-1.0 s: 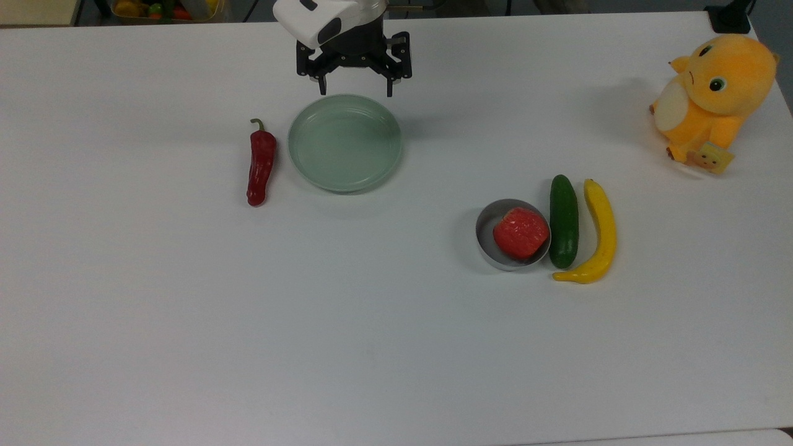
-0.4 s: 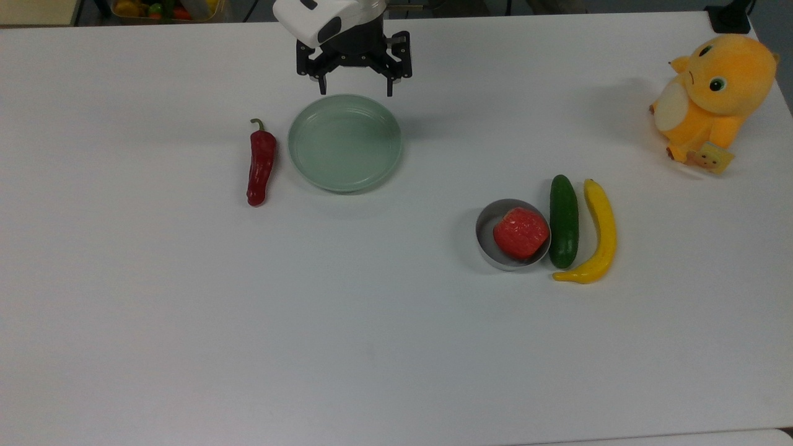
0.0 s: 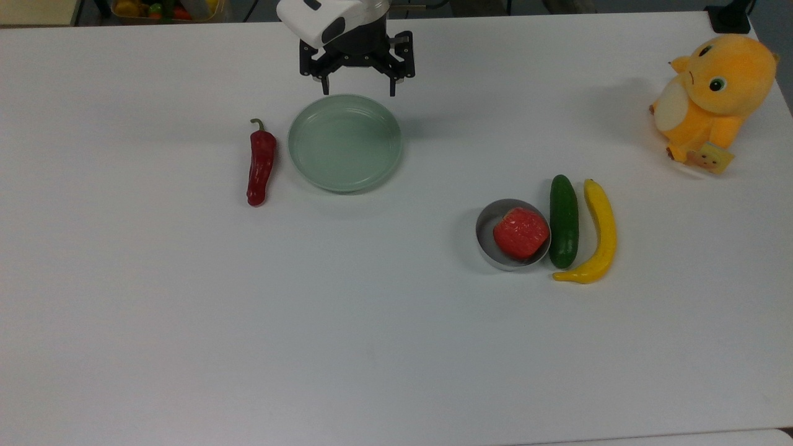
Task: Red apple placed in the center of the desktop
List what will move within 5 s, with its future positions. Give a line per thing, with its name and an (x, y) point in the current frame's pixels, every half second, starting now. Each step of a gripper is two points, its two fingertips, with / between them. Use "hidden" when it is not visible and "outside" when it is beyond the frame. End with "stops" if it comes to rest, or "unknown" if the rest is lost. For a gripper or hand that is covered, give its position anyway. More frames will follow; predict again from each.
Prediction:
red apple: (522, 234) (522, 234) (522, 234) (522, 234) (523, 234) (525, 232) (530, 227) (541, 222) (512, 206) (434, 195) (357, 192)
gripper: (329, 89)/(389, 90) (372, 123)/(430, 118) (431, 175)/(480, 151) (496, 220)/(540, 191) (507, 236)/(548, 207) (514, 243)/(545, 220) (515, 243)/(545, 221) (523, 239)/(558, 220) (518, 215)/(559, 197) (405, 212)/(451, 201) (337, 202)/(381, 196)

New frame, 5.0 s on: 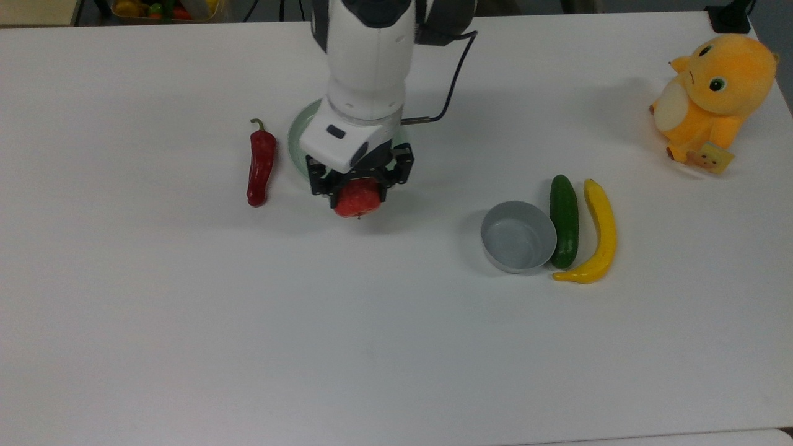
red apple: (357, 192) (311, 188) (307, 211) (308, 214) (306, 212) (310, 211) stops
gripper: (338, 202)/(382, 196) (289, 198)/(332, 194) (287, 218)/(328, 214) (287, 222)/(329, 218) (289, 222)/(331, 218) (283, 221)/(337, 216) (274, 202)/(334, 200) (292, 98)/(358, 102) (304, 63)/(368, 67) (311, 66)/(374, 70) (311, 68)/(374, 69)

